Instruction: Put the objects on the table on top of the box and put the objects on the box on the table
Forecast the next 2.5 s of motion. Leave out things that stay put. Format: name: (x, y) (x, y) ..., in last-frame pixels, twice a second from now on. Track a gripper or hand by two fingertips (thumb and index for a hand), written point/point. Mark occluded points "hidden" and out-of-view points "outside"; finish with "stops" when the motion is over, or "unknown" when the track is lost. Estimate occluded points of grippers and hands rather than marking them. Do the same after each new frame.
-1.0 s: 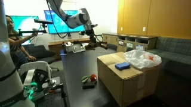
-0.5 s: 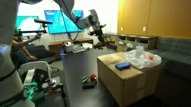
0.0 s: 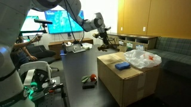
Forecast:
brown plush animal: (108, 47) (111, 49) (110, 56) (109, 58) stops
human hand on the left: (35, 57)/(37, 59) (35, 57)/(37, 59) (35, 57)/(37, 59) (33, 57)/(35, 60) (32, 58)/(34, 60) (30, 58)/(32, 60)
human hand on the right: (38, 37)/(41, 38) (36, 35)/(39, 36) (32, 34)/(35, 35) outside outside outside
gripper: (108, 48)/(108, 48) (112, 50)/(111, 49) (111, 50)/(109, 48) (104, 52)/(102, 50) (93, 56)/(92, 54) (73, 66)/(73, 62)

